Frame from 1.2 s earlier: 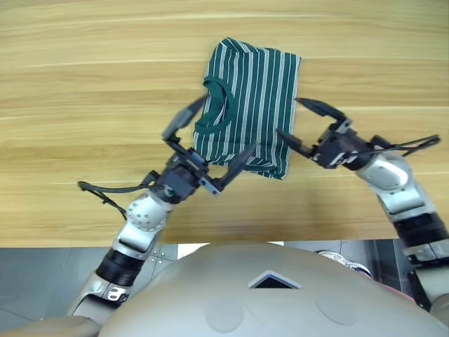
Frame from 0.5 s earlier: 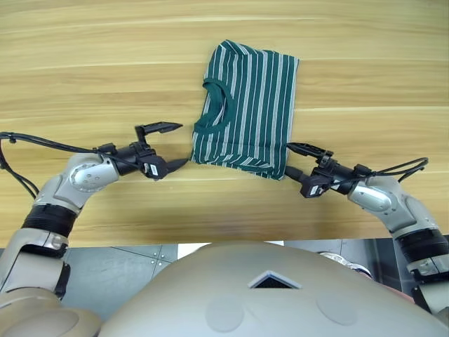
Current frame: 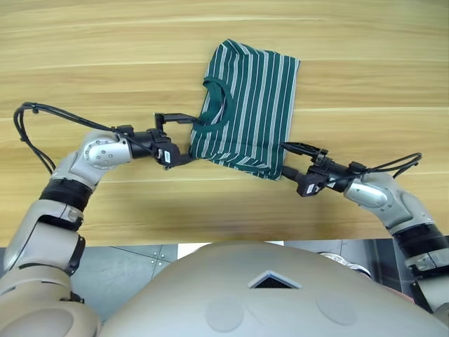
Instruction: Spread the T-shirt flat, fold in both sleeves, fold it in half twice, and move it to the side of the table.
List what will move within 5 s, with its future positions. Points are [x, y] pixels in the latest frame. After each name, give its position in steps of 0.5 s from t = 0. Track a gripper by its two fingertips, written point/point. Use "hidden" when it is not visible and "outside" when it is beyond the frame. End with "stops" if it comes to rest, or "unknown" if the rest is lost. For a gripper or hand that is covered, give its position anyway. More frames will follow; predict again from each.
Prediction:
green striped T-shirt: [247, 110] [246, 110] [247, 112] [242, 121] [241, 121] [243, 103] [244, 88] [242, 86] [241, 86] [243, 85] [249, 83]
left gripper: [201, 121]/[199, 157] [205, 136]/[204, 161] [207, 148]/[206, 157] [212, 172]/[213, 177] [212, 166]/[214, 173] [208, 106]/[211, 112] [209, 73]/[211, 79] [195, 42]/[205, 58] [142, 14]/[161, 24] [147, 70]/[164, 77] [150, 70]/[166, 77]
right gripper: [280, 144]/[276, 168] [276, 150]/[275, 169] [271, 168]/[272, 176] [283, 170]/[284, 175] [290, 152]/[290, 158] [293, 91]/[291, 97] [287, 53]/[283, 58] [277, 40]/[263, 62] [249, 50]/[240, 79] [292, 6]/[276, 35] [303, 18]/[283, 40]

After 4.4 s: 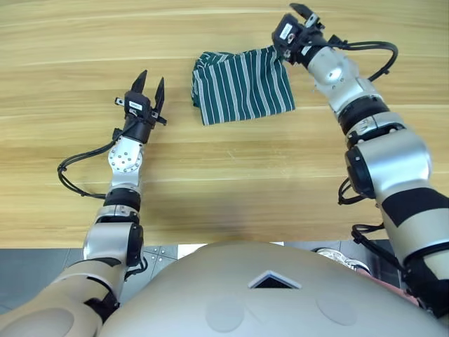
green striped T-shirt: [241, 86] [247, 83] [253, 81] [258, 79] [258, 79] [259, 78] [266, 78] [280, 93] [268, 119] [264, 139] [321, 123]
left gripper: [147, 69]/[163, 77] [149, 70]/[166, 77] [152, 70]/[168, 77] [155, 70]/[172, 77] [160, 71]/[177, 78] [169, 71]/[185, 79] [176, 72]/[193, 79] [184, 74]/[201, 83] [183, 78]/[200, 86] [174, 82]/[191, 89] [145, 91]/[162, 94]
right gripper: [290, 4]/[274, 34] [301, 15]/[282, 39] [311, 27]/[289, 44] [315, 38]/[289, 51] [289, 47]/[262, 65] [290, 28]/[263, 45] [301, 40]/[280, 61] [304, 65]/[294, 90] [277, 99]/[271, 125] [249, 121]/[244, 147] [244, 88]/[233, 112]

